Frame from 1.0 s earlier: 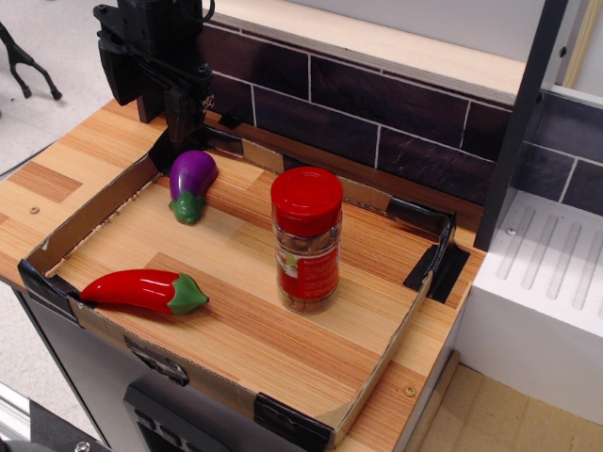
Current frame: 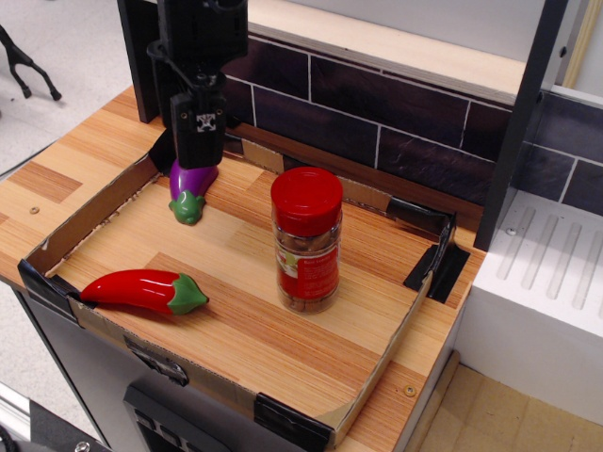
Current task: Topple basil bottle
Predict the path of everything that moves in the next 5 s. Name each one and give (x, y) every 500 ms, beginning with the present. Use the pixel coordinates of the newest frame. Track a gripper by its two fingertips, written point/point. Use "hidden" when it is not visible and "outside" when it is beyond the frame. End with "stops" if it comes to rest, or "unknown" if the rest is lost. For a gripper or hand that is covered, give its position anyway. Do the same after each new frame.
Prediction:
basil bottle with red cap: (307, 241) (307, 241) (307, 241) (308, 241) (308, 241) (313, 241) (318, 240) (290, 237) (253, 186) (225, 194) (221, 220)
black robot gripper: (200, 165)/(175, 126) (219, 177)/(208, 131) (245, 207)/(245, 155) (260, 226)/(260, 172) (289, 249)/(286, 191) (304, 243)/(300, 194) (318, 245)/(313, 201) (296, 240)/(288, 197) (269, 190)/(256, 150) (248, 202)/(238, 157) (268, 236)/(258, 186)

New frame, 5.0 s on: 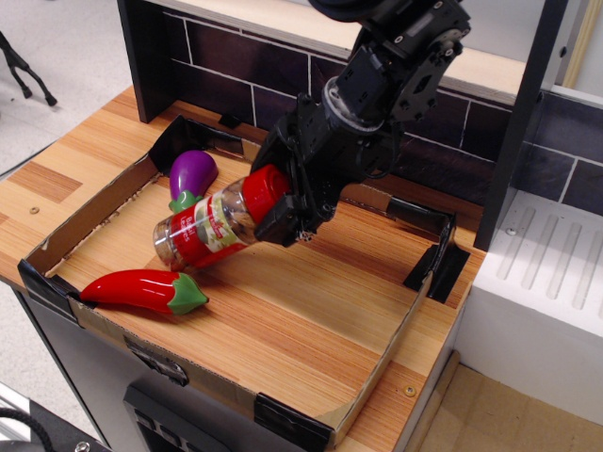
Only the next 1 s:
basil bottle with red cap: (221, 220) (250, 234) (278, 249)
red toy chili pepper: (146, 291) (144, 300) (142, 309)
black robot gripper: (268, 236)/(258, 186) (301, 258)/(293, 204) (334, 279)/(329, 222)

